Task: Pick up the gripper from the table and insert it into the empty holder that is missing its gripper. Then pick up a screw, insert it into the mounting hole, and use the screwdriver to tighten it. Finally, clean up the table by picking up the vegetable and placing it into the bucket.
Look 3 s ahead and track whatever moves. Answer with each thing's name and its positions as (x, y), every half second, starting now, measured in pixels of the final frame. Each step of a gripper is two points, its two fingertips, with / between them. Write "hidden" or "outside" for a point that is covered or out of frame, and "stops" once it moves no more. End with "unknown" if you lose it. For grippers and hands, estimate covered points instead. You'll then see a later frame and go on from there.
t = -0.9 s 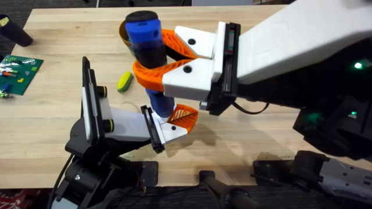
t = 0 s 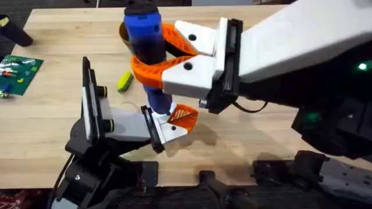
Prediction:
blue and black electric screwdriver: (150, 57) (151, 58) (156, 57) (156, 56) (155, 60) stops
right gripper: (133, 60)/(142, 31) (133, 62)/(142, 33) (140, 62)/(150, 32) (140, 61)/(150, 31) (138, 64)/(148, 34) stops

